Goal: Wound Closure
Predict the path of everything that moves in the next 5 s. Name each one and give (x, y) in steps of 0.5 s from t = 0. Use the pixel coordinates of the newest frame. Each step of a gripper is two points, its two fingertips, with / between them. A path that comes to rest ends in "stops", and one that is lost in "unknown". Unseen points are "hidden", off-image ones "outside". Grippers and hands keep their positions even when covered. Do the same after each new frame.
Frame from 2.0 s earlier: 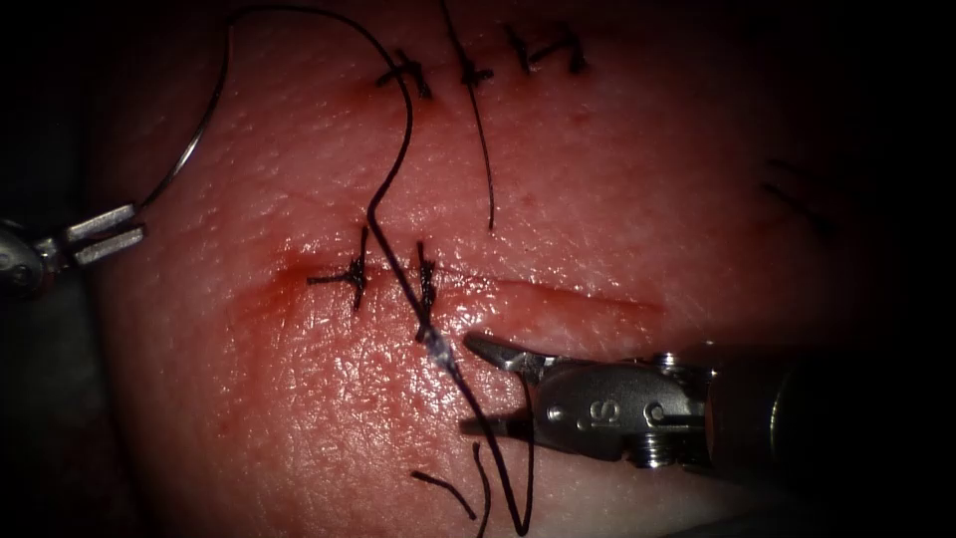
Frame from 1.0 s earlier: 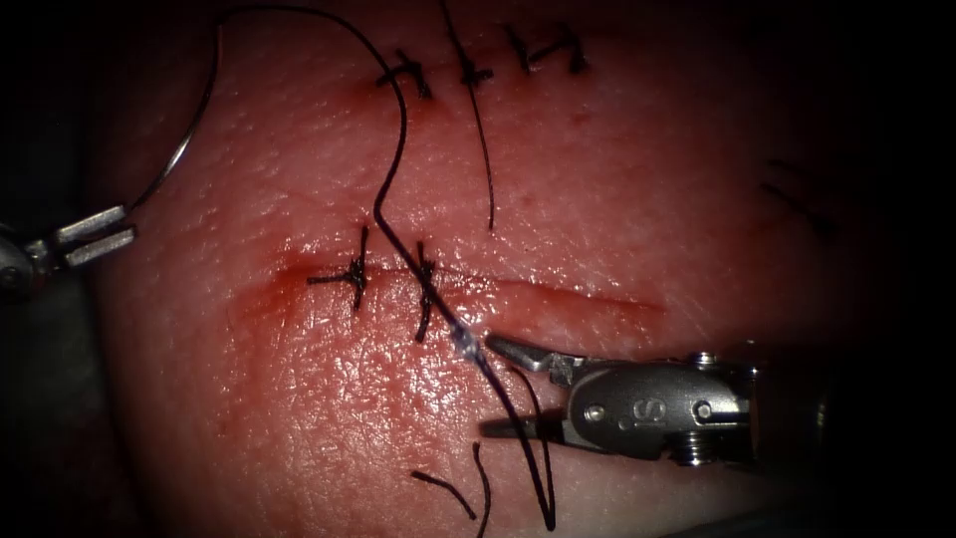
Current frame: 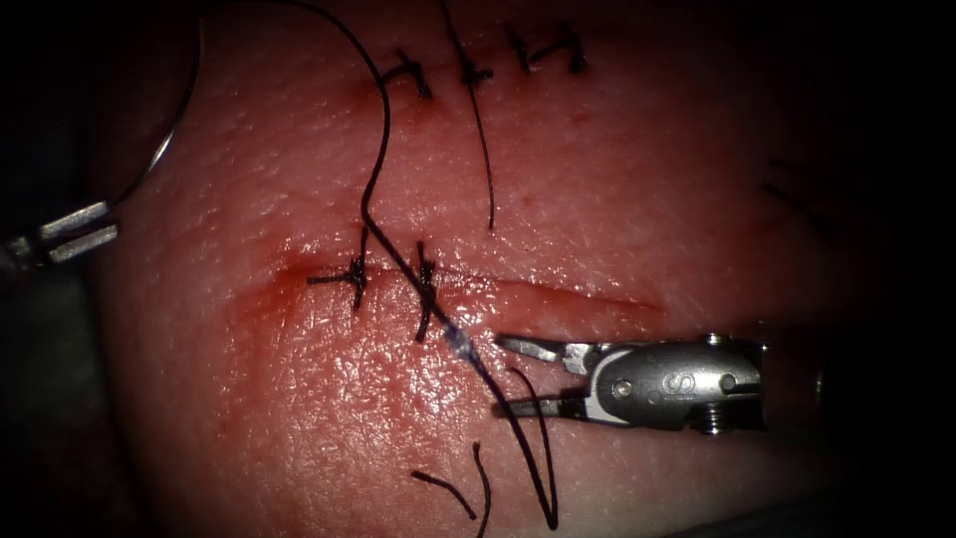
curved suture needle: (176, 117) (181, 120) (199, 118) (197, 118) (187, 121) (182, 126) (126, 123) hidden hidden hidden (30, 115)
black suture thread: (414, 276) (508, 194) (508, 202) (475, 239) (403, 276) (381, 284) (358, 291) (326, 291) (312, 291) (317, 291) (323, 291)
left gripper: (108, 208)/(117, 232) (111, 211)/(119, 233) (133, 206)/(142, 229) (130, 208)/(139, 230) (119, 211)/(128, 235) (115, 215)/(124, 238) (61, 203)/(70, 226) outside outside outside outside
right gripper: (496, 341)/(491, 409) (487, 369)/(487, 384) (484, 430)/(484, 445) (460, 536)/(460, 536) outside outside (600, 536)/(615, 536) (689, 498)/(699, 536) (679, 424)/(684, 499) (595, 358)/(599, 446) (536, 343)/(537, 428)

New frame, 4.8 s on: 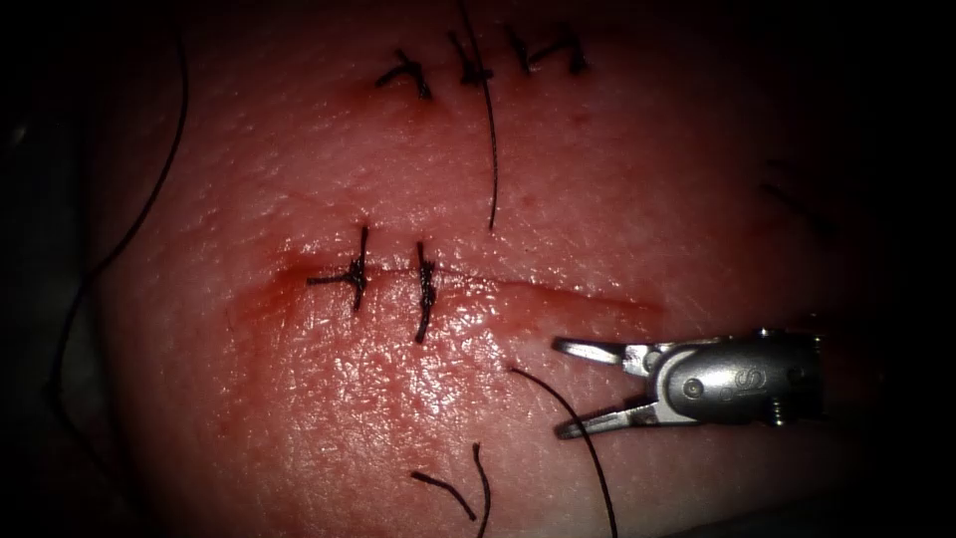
curved suture needle: (27, 114) (36, 117) (65, 117) (94, 118) (117, 129) (121, 130) (123, 131) (125, 132) (130, 134) (135, 137) (145, 140)
black suture thread: (321, 291) (326, 291) (305, 291) (284, 291) (291, 299) (296, 299) (326, 299) (351, 299) stops
left gripper: outside outside outside (34, 200)/(45, 223) (55, 212)/(66, 235) (58, 214)/(67, 236) (61, 214)/(71, 236) (64, 214)/(74, 237) (69, 217)/(79, 239) (74, 219)/(84, 242) (82, 222)/(93, 245)
right gripper: (554, 344)/(556, 432) (508, 341)/(509, 421) (493, 439)/(494, 480) (478, 536)/(480, 536) (460, 536)/(463, 536) outside outside (596, 515)/(612, 530) (590, 450)/(604, 491) (584, 385)/(595, 451) (563, 335)/(573, 422)

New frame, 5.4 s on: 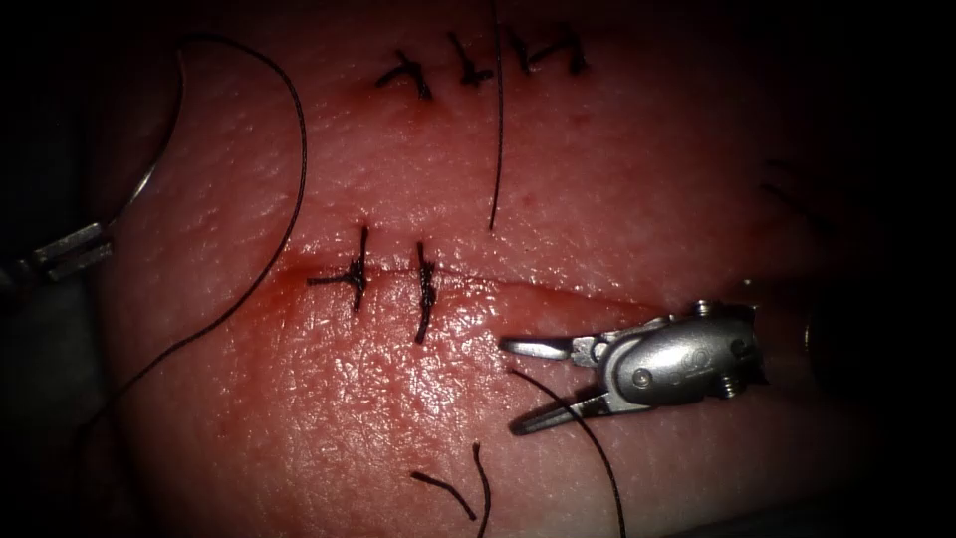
curved suture needle: (167, 143) (169, 146) (175, 146) (179, 146) (179, 146) (179, 146) (179, 146) (186, 153) (190, 157) stops
black suture thread: (351, 299) (356, 299) (334, 299) (320, 299) (317, 299) (330, 299) (344, 299) (346, 299) stops
left gripper: (102, 227)/(111, 250) (103, 232)/(113, 254) (111, 232)/(122, 253) (117, 231)/(127, 252) (117, 230)/(127, 251) (117, 230)/(127, 251) (117, 230)/(127, 251) (122, 236)/(132, 256) (126, 241)/(136, 261) stops
right gripper: (499, 344)/(511, 429) (511, 387)/(514, 402) (486, 481)/(489, 487) (471, 536)/(474, 536) outside outside outside outside (639, 359)/(649, 443) (564, 343)/(575, 424) (517, 353)/(525, 408)

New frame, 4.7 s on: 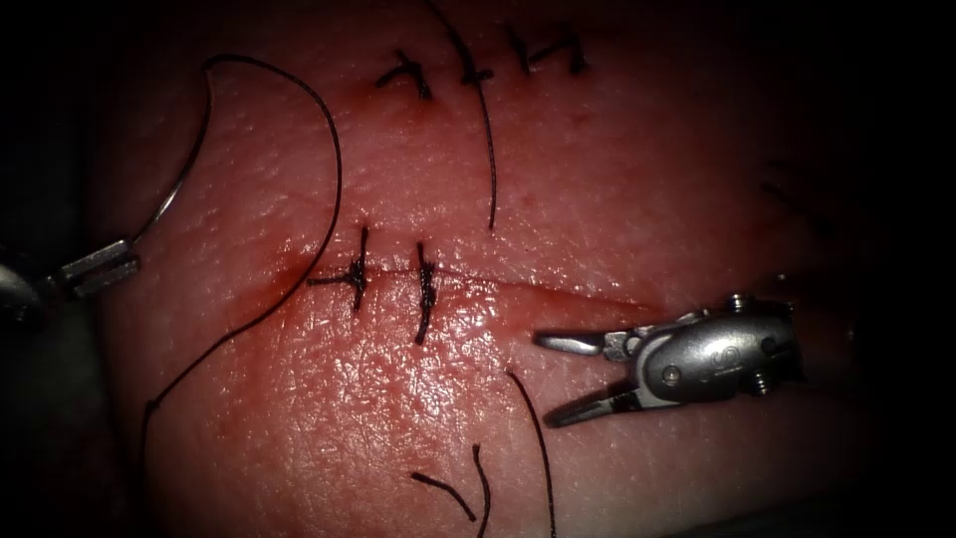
right gripper: (533, 339)/(545, 420) (506, 363)/(511, 400) (491, 374)/(493, 389) (486, 406)/(488, 420) (474, 514)/(477, 518) outside outside outside (732, 535)/(744, 536) (659, 398)/(669, 483) (565, 363)/(577, 447)

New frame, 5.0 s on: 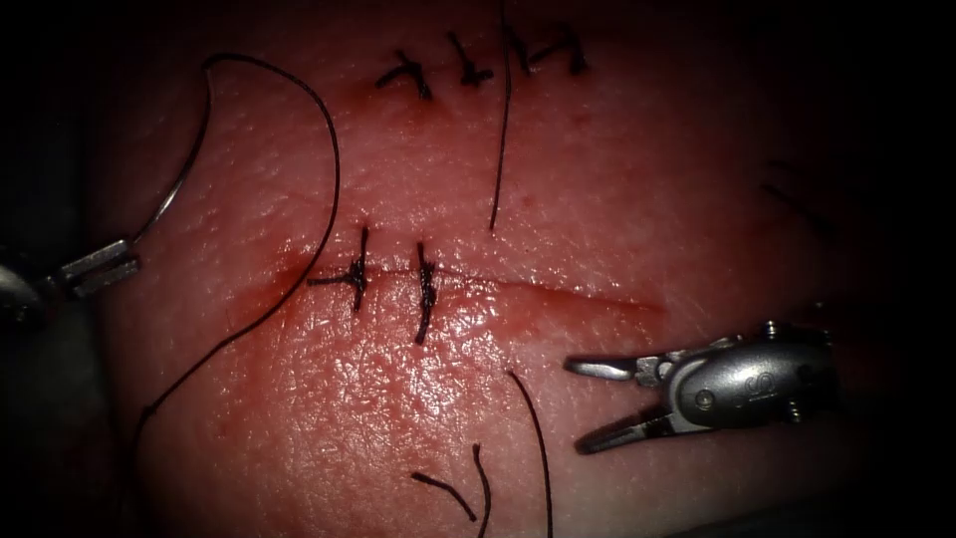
curved suture needle: (191, 160) (191, 162) (190, 164) (191, 164) (193, 164) (195, 164) (195, 164) (196, 166) (197, 164) (217, 158) (211, 160)
black suture thread: (348, 299) (353, 299) (358, 299) (356, 300) (349, 301) (351, 301) (358, 300) (373, 299) stops
left gripper: (127, 244)/(137, 266) (126, 245)/(136, 268) (124, 247)/(135, 270) (126, 248)/(136, 271) (129, 248)/(139, 271) (129, 248)/(140, 271) (129, 248)/(139, 271) (130, 250)/(140, 271) (131, 248)/(142, 271) (149, 244)/(160, 266) (143, 245)/(154, 267)
right gripper: (565, 363)/(577, 447) (535, 372)/(542, 427) (505, 381)/(508, 407) (489, 430)/(491, 441) (482, 507)/(485, 510) outside outside outside outside (686, 400)/(690, 484) (604, 371)/(611, 454)

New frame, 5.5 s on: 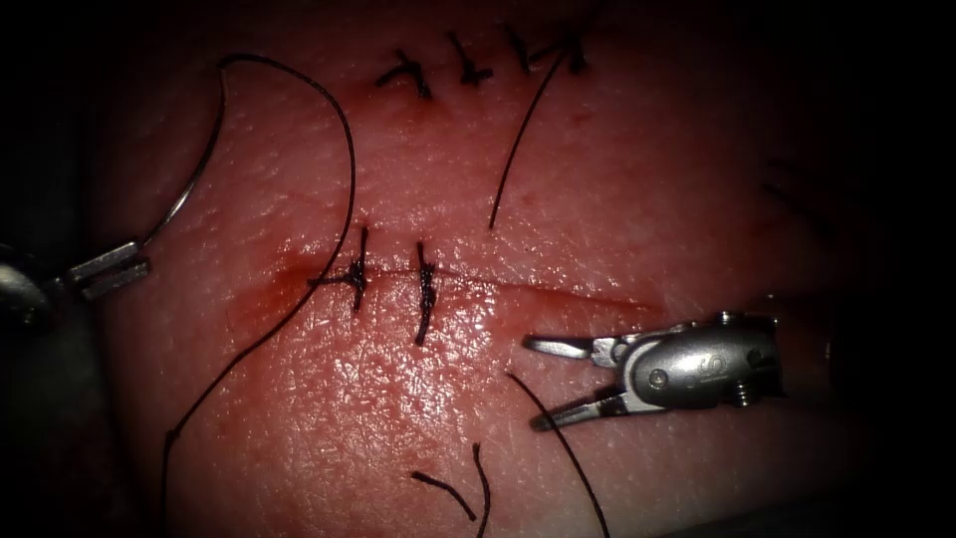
curved suture needle: (205, 161) (207, 162) (209, 163) (211, 164) (211, 164) (212, 164) (214, 166) (214, 166) (217, 163) (222, 160) (227, 158)
black suture thread: (376, 297) (377, 298) (369, 300) (354, 302) (353, 302) (351, 302) (359, 301) (372, 299) (378, 299) stops
left gripper: (137, 247)/(148, 269) (140, 248)/(150, 270) (142, 249)/(152, 271) (143, 250)/(154, 272) (144, 250)/(155, 272) (145, 250)/(155, 272) (147, 251)/(157, 273) (148, 249)/(158, 272) (151, 247)/(161, 269) (156, 245)/(166, 267) (161, 243)/(171, 265)
right gripper: (523, 342)/(532, 424) (506, 370)/(509, 403) (489, 432)/(491, 446) (474, 516)/(476, 531) outside outside outside outside outside outside (562, 335)/(566, 423)

